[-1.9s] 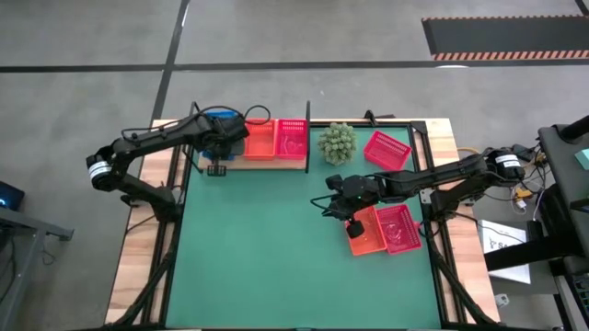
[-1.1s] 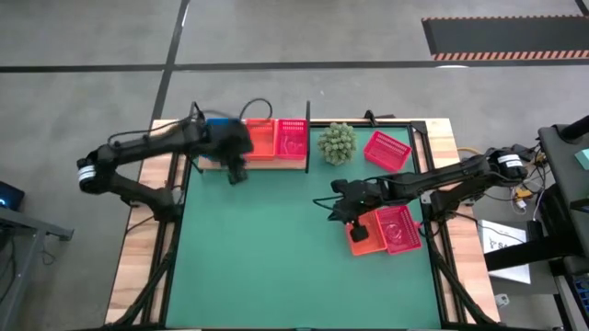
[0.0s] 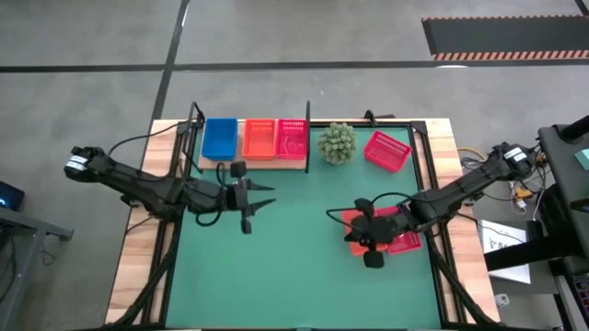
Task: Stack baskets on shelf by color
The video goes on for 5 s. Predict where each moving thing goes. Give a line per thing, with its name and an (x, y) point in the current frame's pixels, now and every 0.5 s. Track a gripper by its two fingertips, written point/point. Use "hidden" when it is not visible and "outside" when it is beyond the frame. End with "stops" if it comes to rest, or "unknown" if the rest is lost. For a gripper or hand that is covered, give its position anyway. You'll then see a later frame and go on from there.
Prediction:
pink plastic basket: (387, 151) (387, 151) (387, 151) (388, 151) (390, 149) (390, 149) (391, 146) (382, 137) (358, 123) (322, 158) (298, 206)
robot's left gripper: (274, 190)/(275, 198) (265, 177)/(266, 185) (250, 170)/(252, 177) (249, 170)/(251, 178) (250, 171)/(252, 178) (250, 171)/(252, 179) (250, 171)/(252, 179) (264, 184)/(266, 192) (268, 183)/(269, 191) (267, 184)/(269, 191) (256, 174)/(259, 183)
robot's right gripper: (345, 241)/(345, 241) (381, 212)/(381, 212) (377, 167)/(379, 165) (365, 162)/(369, 155) (367, 161)/(368, 158) (366, 151)/(370, 146) (368, 154)/(369, 153) (374, 136)/(374, 136) (361, 122)/(361, 122) (330, 164)/(330, 164) (313, 229)/(313, 229)

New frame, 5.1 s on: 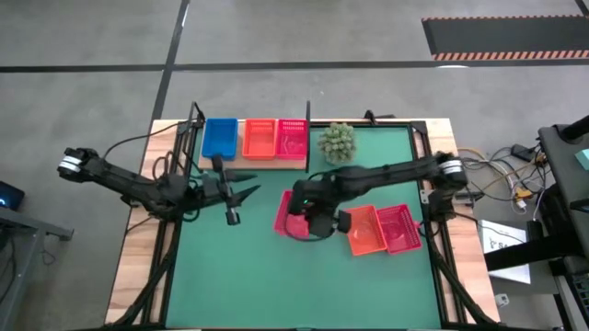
pink plastic basket: (294, 214) (294, 214) (297, 211) (298, 211) (298, 211) (298, 211) (298, 211) (298, 213) (298, 217) (299, 213) (294, 191)
robot's left gripper: (257, 176)/(259, 185) (264, 184)/(266, 192) (266, 185)/(267, 193) (279, 214)/(279, 222) (287, 234)/(287, 241) (295, 228)/(295, 235) (301, 223)/(301, 230) (298, 224)/(298, 231) (299, 239)/(297, 246) (295, 232)/(294, 238) (283, 210)/(283, 210)
robot's right gripper: (309, 228)/(309, 228) (308, 227)/(308, 227) (317, 219)/(309, 215) (337, 226)/(334, 222) (332, 223)/(332, 222) (334, 220)/(333, 219) (332, 209)/(332, 207) (334, 208)/(333, 207) (335, 208)/(335, 207) stops

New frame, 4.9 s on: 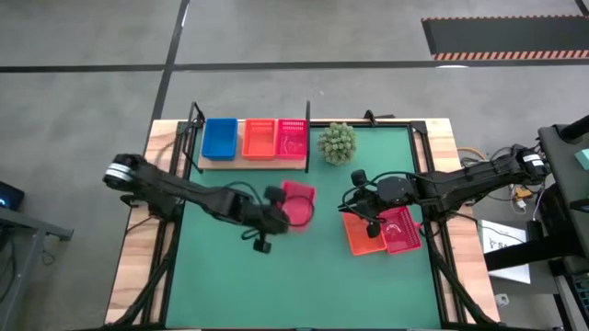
pink plastic basket: (296, 204) (284, 136) (287, 134) (291, 137) stops
orange plastic basket: (365, 230) (365, 230) (365, 230) (365, 230) (365, 230) (365, 230) (365, 230) (365, 230) (365, 230) (364, 229) (327, 225)
robot's left gripper: (288, 224)/(288, 224) (277, 156)/(277, 156) (285, 148)/(285, 148) (288, 149)/(288, 151) (290, 147)/(290, 153) (299, 201)/(298, 205) (294, 226)/(293, 229) stops
robot's right gripper: (338, 209)/(338, 208) (338, 209)/(337, 208) (338, 209)/(337, 208) (337, 209)/(337, 208) (337, 209)/(337, 208) (336, 209)/(336, 208) (346, 240)/(346, 239) (370, 236)/(369, 235) (355, 233)/(355, 232) (354, 229)/(354, 228) (313, 217)/(313, 216)

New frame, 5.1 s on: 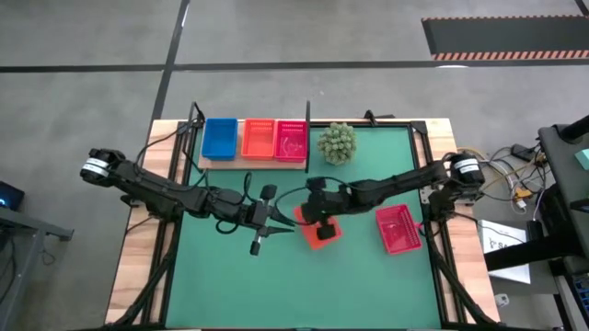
orange plastic basket: (318, 223) (315, 222) (310, 221) (304, 219) (299, 217) (298, 216) (298, 216) (297, 214) (283, 193) (265, 145) (261, 135)
robot's left gripper: (294, 227)/(293, 230) (295, 228)/(295, 230) (311, 223)/(311, 225) (284, 203)/(285, 205) (304, 223)/(304, 226) (309, 233)/(310, 238) (311, 232)/(314, 243) (308, 237)/(308, 237) (284, 214)/(284, 214) (267, 159)/(267, 159) (262, 150)/(262, 150)
robot's right gripper: (305, 212)/(305, 211) (319, 218)/(319, 216) (336, 212)/(335, 211) (343, 209)/(343, 208) stops

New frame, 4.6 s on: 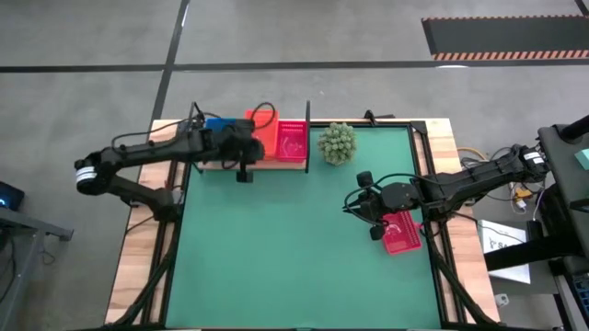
robot's left gripper: (265, 154)/(265, 154) (262, 151)/(262, 151) (265, 154)/(265, 154) (264, 153)/(264, 154) (259, 149)/(259, 151) (256, 146)/(256, 148) (263, 139)/(263, 142) (276, 122)/(276, 122) (276, 123)/(276, 123) (265, 128)/(265, 128) (250, 145)/(252, 153)

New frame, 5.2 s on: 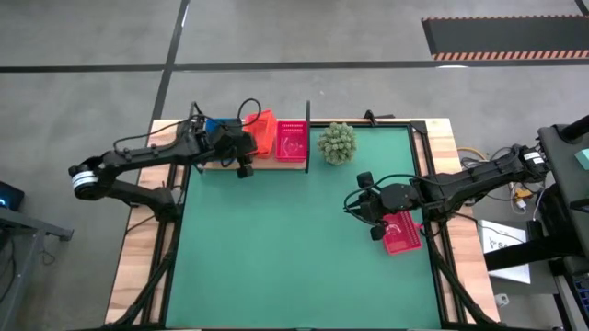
robot's left gripper: (256, 143)/(258, 152) (259, 146)/(259, 147) (260, 141)/(260, 141) (255, 144)/(255, 144) (262, 152)/(262, 152) (257, 156)/(258, 160) (235, 156)/(235, 161) (229, 149)/(229, 153) (224, 154)/(224, 158) (226, 139)/(226, 139) (226, 155)/(226, 155)
robot's right gripper: (344, 211)/(343, 209) (343, 210)/(342, 209) (341, 210)/(341, 209) (341, 210)/(341, 209) (341, 210)/(341, 209) (341, 210)/(341, 209) (344, 210)/(344, 209) (342, 194)/(342, 193) (342, 198)/(342, 197) stops

